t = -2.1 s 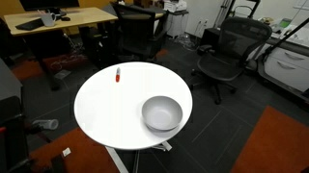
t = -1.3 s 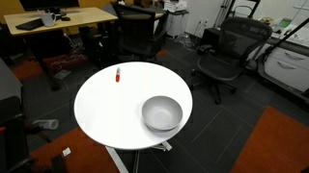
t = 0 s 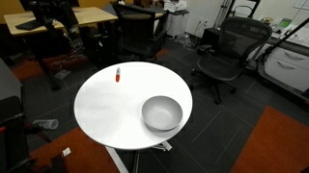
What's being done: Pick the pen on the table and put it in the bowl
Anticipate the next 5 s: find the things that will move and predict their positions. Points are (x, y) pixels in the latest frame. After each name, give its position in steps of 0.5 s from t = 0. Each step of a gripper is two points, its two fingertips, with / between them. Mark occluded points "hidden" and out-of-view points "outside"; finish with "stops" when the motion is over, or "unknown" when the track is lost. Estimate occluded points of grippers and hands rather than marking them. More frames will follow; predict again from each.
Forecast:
gripper: (76, 39)/(57, 36) (97, 50)/(78, 49) (111, 55)/(92, 55) (116, 62)/(100, 61) (117, 64)/(101, 63) (118, 65)/(101, 66) (122, 69)/(107, 71) (124, 72)/(109, 73) (127, 72)/(112, 73) (127, 73)/(114, 75) (125, 74)/(120, 74)

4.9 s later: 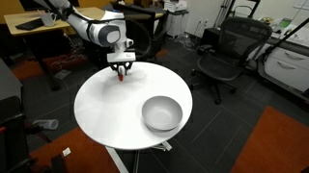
marker pen with red cap: (121, 74) (122, 73) (124, 66) (127, 55) (131, 46) (136, 37) (146, 33) (158, 42) (167, 65) (172, 84) (171, 98)
gripper: (126, 74)/(119, 75) (125, 74)/(121, 74) (127, 67)/(123, 67) (129, 54)/(126, 54) (133, 45)/(130, 45) (139, 38)/(135, 38) (149, 31)/(145, 29) (162, 46)/(159, 43) (172, 71)/(168, 68) (174, 88)/(171, 84) (173, 102)/(171, 98)

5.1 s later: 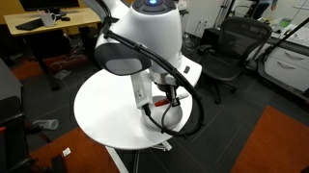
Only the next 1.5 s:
marker pen with red cap: (171, 100) (165, 107) (162, 111) (160, 115)
gripper: (173, 103)/(171, 99) (168, 111)/(166, 105) (169, 116)/(165, 100) (170, 117)/(164, 98)

